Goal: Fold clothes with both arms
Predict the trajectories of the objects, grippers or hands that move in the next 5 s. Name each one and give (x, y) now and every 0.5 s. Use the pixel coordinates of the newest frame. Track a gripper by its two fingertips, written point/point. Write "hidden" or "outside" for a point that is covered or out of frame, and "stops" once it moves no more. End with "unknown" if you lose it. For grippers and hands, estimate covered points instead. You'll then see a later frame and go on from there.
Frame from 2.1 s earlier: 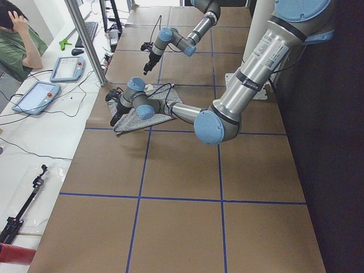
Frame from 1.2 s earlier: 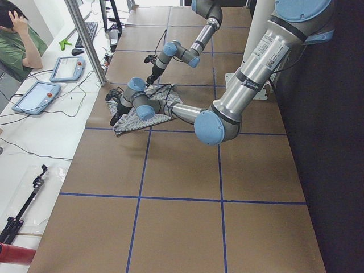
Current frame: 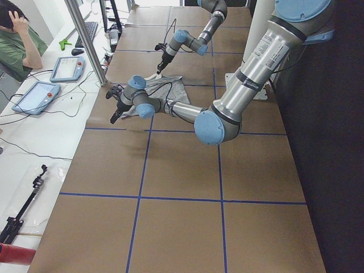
striped shirt: (157, 96) (160, 91) (164, 87) (166, 85) stops
robot's right gripper: (158, 75)/(158, 75) (171, 67)/(171, 67) (174, 68)/(175, 67) (178, 64)/(181, 60) (191, 71)/(191, 63) (195, 75)/(193, 67) (194, 73)/(193, 71) (195, 74)/(193, 71) (195, 74)/(194, 72) (194, 74)/(194, 74) (194, 71)/(194, 71)

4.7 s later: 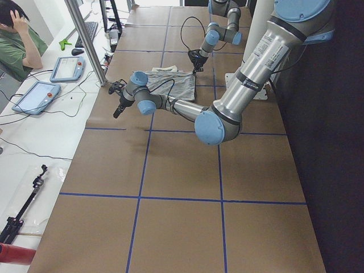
robot's right gripper: (194, 73)/(194, 73) (194, 69)/(194, 69) (196, 66)/(196, 66) (197, 67)/(195, 62) (190, 70)/(187, 61) (186, 73)/(184, 63) (186, 73)/(183, 63) (181, 68)/(178, 59) (177, 64)/(174, 54) (180, 71)/(178, 62) (186, 74)/(183, 67)

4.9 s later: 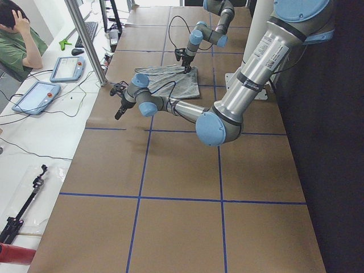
robot's left gripper: (117, 119)/(125, 110) (117, 119)/(125, 110) (117, 119)/(125, 110) (118, 120)/(125, 110) (118, 120)/(125, 110) (126, 113)/(132, 102) (158, 98)/(160, 86) (188, 96)/(186, 83) (199, 98)/(196, 92) stops
robot's right gripper: (185, 75)/(183, 66) (185, 72)/(185, 71) (185, 71)/(185, 71) (185, 68)/(185, 67) (187, 69)/(185, 64) (185, 65)/(183, 57) (185, 59)/(186, 55) (183, 56)/(186, 54) stops

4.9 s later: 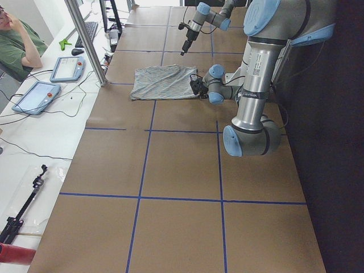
robot's right gripper: (182, 56)/(185, 54) (182, 56)/(185, 54) (184, 58)/(188, 56) (189, 64)/(194, 62) (192, 70)/(197, 67) (191, 73)/(196, 70) (191, 73)/(195, 69) (190, 75)/(195, 71) (191, 75)/(195, 71) stops

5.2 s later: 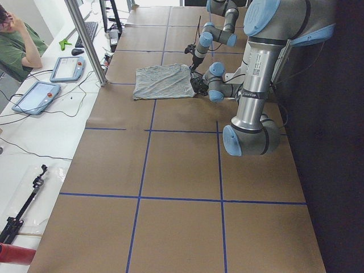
striped shirt: (166, 82) (172, 82) (179, 81) (179, 83) (177, 85) stops
robot's left gripper: (198, 92)/(198, 92) (203, 81)/(202, 81) (209, 68)/(209, 67) (199, 73)/(199, 73) (182, 79)/(182, 79) (171, 86)/(171, 86) (167, 91)/(167, 91) (166, 91)/(166, 90) (159, 96)/(160, 87) stops
robot's right gripper: (193, 73)/(193, 73) (194, 67)/(195, 66) (201, 55)/(202, 54) (193, 60)/(194, 60) (179, 67)/(179, 67) (172, 73)/(172, 73) (170, 73)/(171, 73) (168, 74)/(171, 71) (171, 78)/(174, 70) (175, 82)/(176, 73) (167, 79)/(168, 70)

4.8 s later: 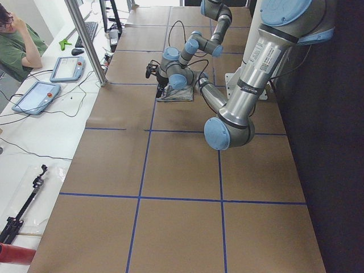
robot's right gripper: (171, 81)/(172, 72) (157, 73)/(158, 63) (149, 67)/(150, 58) (156, 73)/(158, 65) (162, 76)/(164, 72) (165, 75)/(166, 72) (167, 75)/(167, 73) (168, 75)/(169, 72) (170, 76)/(170, 73) (168, 73)/(168, 73) (166, 71)/(166, 71)

